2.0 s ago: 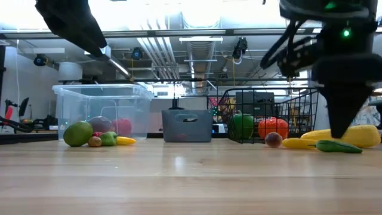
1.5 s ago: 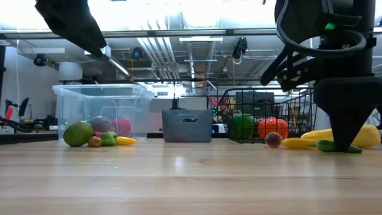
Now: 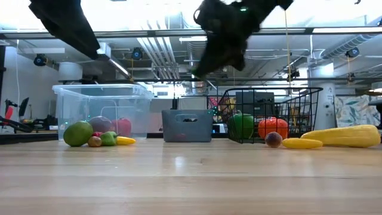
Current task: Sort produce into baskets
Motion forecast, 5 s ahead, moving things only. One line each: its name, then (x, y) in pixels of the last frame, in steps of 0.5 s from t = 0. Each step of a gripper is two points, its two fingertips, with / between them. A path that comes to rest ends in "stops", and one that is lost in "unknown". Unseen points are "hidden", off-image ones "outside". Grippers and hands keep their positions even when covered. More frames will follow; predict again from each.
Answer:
green cucumber: (201, 71) (185, 68) (186, 79) (184, 137) stops
green mango: (78, 134) (78, 134) (78, 134) (78, 134) (78, 134) (78, 134) (78, 134) (78, 134) (78, 134) (79, 126) (79, 114)
robot's left gripper: (96, 58)/(96, 50) (82, 62)/(80, 55) (75, 64)/(72, 58) (75, 64)/(70, 58) (68, 72)/(60, 70) (69, 99)/(59, 111) (76, 113)/(71, 125) (78, 123)/(74, 134) (80, 127)/(77, 137) (80, 129)/(78, 136) (79, 124)/(77, 128)
robot's right gripper: (197, 75)/(197, 75) (182, 69)/(182, 69) (183, 76)/(184, 77) (182, 76)/(185, 78) (181, 54)/(184, 56) (181, 30)/(184, 34) (182, 29)/(185, 33) (183, 32)/(186, 36) stops

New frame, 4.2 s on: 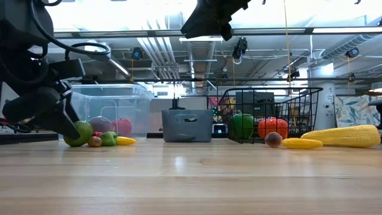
green mango: (78, 134) (79, 122) (79, 109) (105, 38) (101, 52) (97, 74) (98, 90) (100, 95) (98, 103) (92, 128) (90, 129)
robot's left gripper: (80, 128)/(78, 138) (80, 130)/(78, 136) (81, 106)/(78, 110) (105, 36)/(107, 37) (101, 41)/(104, 43) (96, 75)/(101, 75) (100, 89)/(104, 90) (99, 96)/(103, 98) (99, 96)/(104, 99) (99, 96)/(104, 99) (104, 83)/(110, 84)
robot's right gripper: (184, 33)/(186, 36) (184, 33)/(186, 36) (185, 34)/(188, 37) (205, 21)/(206, 24) (219, 9)/(221, 14) (218, 17)/(219, 21) stops

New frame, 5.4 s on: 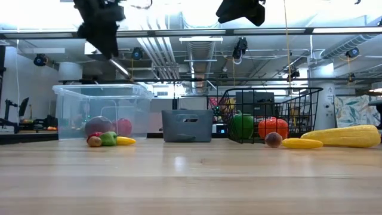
small yellow corn cob: (302, 143) (302, 143) (302, 143) (302, 143) (302, 143) (302, 143) (302, 143) (302, 143) (306, 142) (268, 94) (215, 32)
robot's left gripper: (111, 59)/(117, 57) (111, 29)/(114, 23) (102, 25)/(101, 18) (103, 34)/(103, 30) (104, 37)/(103, 33) (108, 34)/(108, 31) (109, 32)/(110, 29) (113, 29)/(113, 25) (117, 26)/(116, 20) (149, 4)/outside (166, 5)/outside
robot's right gripper: (218, 17)/(220, 21) (231, 3)/(232, 9) (273, 40)/(275, 45) (330, 63)/(327, 66) (315, 97)/(309, 97) (306, 132)/(302, 128) (305, 142)/(301, 138) (304, 146)/(301, 143) (306, 150)/(306, 150) (277, 103)/(277, 103) (203, 27)/(203, 27)

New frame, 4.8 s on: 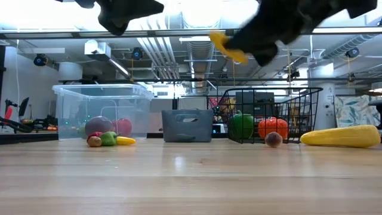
small yellow corn cob: (228, 48) (196, 10) (191, 0) (188, 0) (186, 1) (185, 17) (184, 57) (185, 86) (186, 99) (188, 135) (189, 136)
robot's left gripper: (160, 5)/outside (171, 5)/outside outside outside outside outside (187, 53)/(187, 53) (189, 82)/(189, 82) (191, 88)/(192, 89) (190, 88)/(193, 89) (194, 83)/(198, 83)
robot's right gripper: (224, 49)/(224, 49) (193, 11)/(193, 11) outside outside outside outside/(190, 1) outside/(213, 11) (213, 9)/(215, 19) (214, 13)/(217, 22) (215, 13)/(217, 23) (219, 24)/(222, 33)

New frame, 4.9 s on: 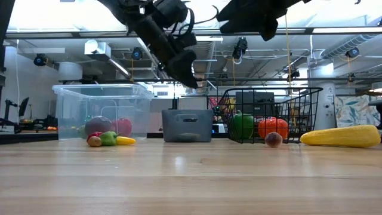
robot's left gripper: (192, 85)/(196, 86) (187, 68)/(189, 69) (162, 19)/(160, 13) outside outside outside outside outside outside outside outside
robot's right gripper: (218, 21)/(221, 31) (240, 33)/(240, 47) (280, 31)/(279, 43) outside/(367, 35) outside outside outside outside outside outside (365, 32)/(348, 45)

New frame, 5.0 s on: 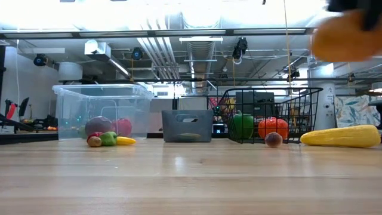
orange mango: (353, 36) (280, 56) (251, 76) (253, 94) (256, 103) (258, 109) (250, 109) (248, 109) (248, 112) (248, 116) (250, 122)
robot's right gripper: (365, 32)/(348, 45) (252, 54)/(261, 58) (245, 77)/(258, 78) (250, 94)/(264, 94) (257, 103)/(263, 103) (263, 112)/(261, 110) (256, 111)/(252, 108) (253, 111)/(249, 109) (253, 111)/(249, 109) (251, 108)/(248, 106) (248, 101)/(247, 100)

